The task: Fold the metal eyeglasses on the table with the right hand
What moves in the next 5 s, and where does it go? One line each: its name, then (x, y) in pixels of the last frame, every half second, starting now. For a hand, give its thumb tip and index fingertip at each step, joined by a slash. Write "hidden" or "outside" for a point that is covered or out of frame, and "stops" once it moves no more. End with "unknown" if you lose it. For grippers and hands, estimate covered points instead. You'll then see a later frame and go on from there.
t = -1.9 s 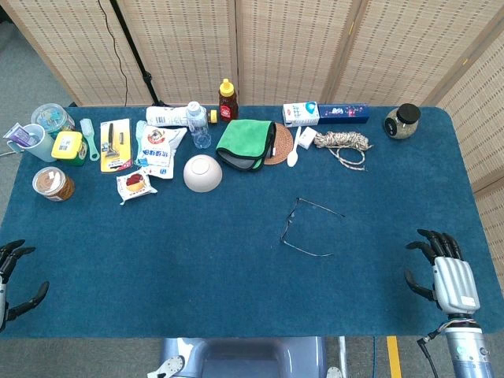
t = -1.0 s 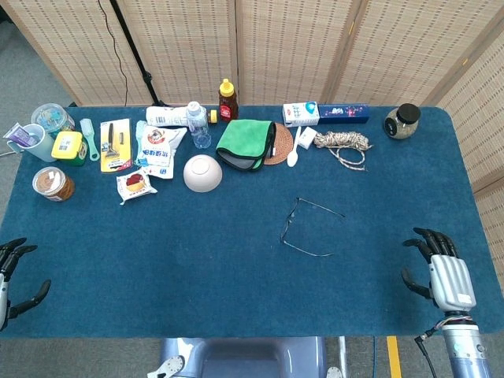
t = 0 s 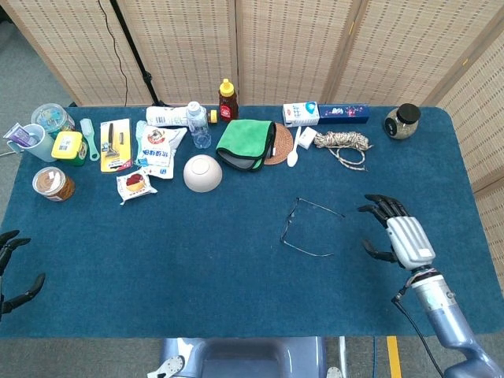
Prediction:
metal eyeglasses: (304, 226) (304, 226) (304, 226) (304, 226) (304, 226) (311, 231) (321, 238) (328, 246) stops
left robot hand: (43, 274)/(30, 239) (41, 274)/(28, 239) (38, 276)/(26, 241) (36, 277)/(23, 243) (33, 277)/(18, 243) (39, 275)/(25, 241) (45, 273)/(32, 239) (52, 273)/(40, 238) (58, 272)/(47, 237) (55, 273)/(43, 238) (43, 276)/(31, 242)
right robot hand: (364, 242)/(358, 209) (327, 229)/(317, 202) (308, 231)/(297, 205) (292, 230)/(282, 208) (288, 229)/(279, 209) (305, 229)/(296, 214) (325, 234)/(316, 222) (347, 243)/(338, 230) (361, 248)/(355, 233) (356, 246)/(347, 229) (343, 245)/(332, 230)

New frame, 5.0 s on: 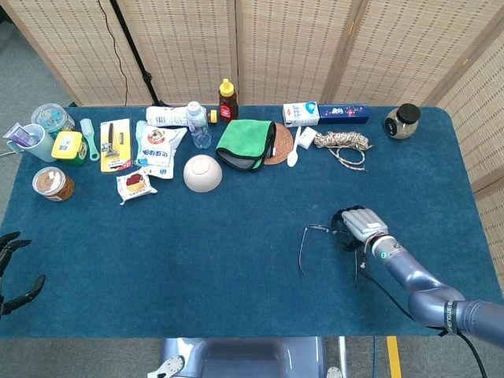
metal eyeglasses: (328, 248) (341, 254) (347, 258) (347, 259) (347, 259) (347, 259) (347, 259) (347, 258) (344, 258) (342, 256) (341, 251)
left robot hand: (43, 276)/(31, 242) (52, 274)/(41, 239) (55, 273)/(44, 238) (53, 273)/(42, 238) (49, 275)/(37, 239) (45, 276)/(32, 241) (40, 276)/(28, 242) (36, 277)/(23, 242) (35, 277)/(21, 243) stops
right robot hand: (343, 245)/(332, 230) (358, 253)/(350, 238) (368, 255)/(360, 229) (377, 259)/(372, 229) (382, 268)/(373, 234) (382, 273)/(371, 238) (377, 275)/(367, 241) (372, 275)/(363, 245) (365, 272)/(358, 249) (360, 263)/(357, 248) (356, 248)/(355, 236)

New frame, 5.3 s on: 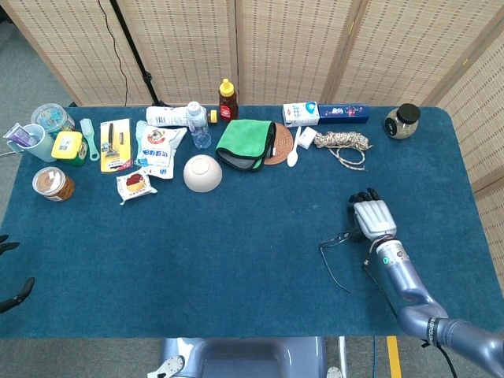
metal eyeglasses: (341, 247) (335, 243) (335, 243) (335, 243) (333, 242) (334, 240) (338, 239) (342, 239) (343, 238) (345, 237) (348, 235)
right robot hand: (352, 238)/(353, 225) (341, 233)/(339, 218) (344, 242)/(333, 211) (330, 259)/(313, 211) (320, 263)/(303, 212) (324, 262)/(309, 213) (333, 261)/(321, 219) (340, 261)/(329, 226) (342, 259)/(331, 227) (344, 256)/(334, 227) (345, 251)/(337, 226)

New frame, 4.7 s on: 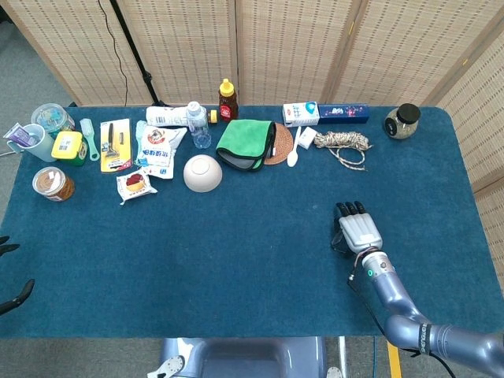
metal eyeglasses: (346, 236) (350, 234) (353, 234) (354, 234) (354, 234) (354, 234) (354, 234) (354, 236) (358, 241) stops
right robot hand: (345, 254)/(335, 227) (345, 249)/(337, 226) (345, 247)/(338, 225) (351, 250)/(342, 221) (362, 249)/(354, 222) (364, 249)/(356, 224) (352, 252)/(344, 227) (355, 256)/(347, 233) (363, 261)/(355, 238) (369, 264)/(359, 235) (377, 260)/(369, 234)

